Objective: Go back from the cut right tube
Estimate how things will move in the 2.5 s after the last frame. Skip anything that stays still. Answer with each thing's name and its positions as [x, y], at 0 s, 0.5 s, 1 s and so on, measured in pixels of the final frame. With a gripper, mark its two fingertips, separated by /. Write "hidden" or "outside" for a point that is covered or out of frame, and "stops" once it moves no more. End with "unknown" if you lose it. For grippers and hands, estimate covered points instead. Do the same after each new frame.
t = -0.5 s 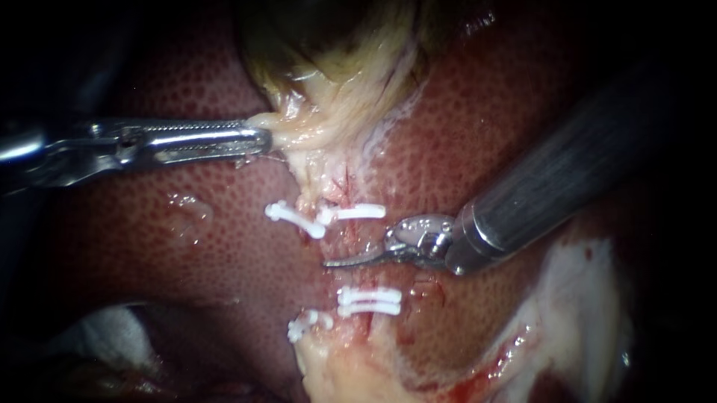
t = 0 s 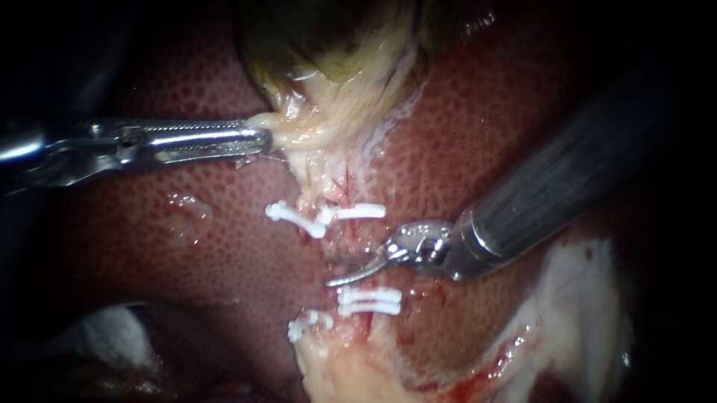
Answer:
green gallbladder: [332, 73] [332, 73] [332, 73] [332, 73] [337, 74] [350, 76]
left gripper: [271, 137]/[269, 148] [271, 137]/[269, 148] [269, 135]/[268, 147] [268, 134]/[267, 147] [308, 157]/[306, 168] [337, 160]/[335, 171]
right gripper: [325, 260]/[328, 284] [327, 256]/[332, 290] [381, 236]/[386, 279] [436, 215]/[440, 269] [440, 206]/[445, 261] [438, 205]/[441, 261]

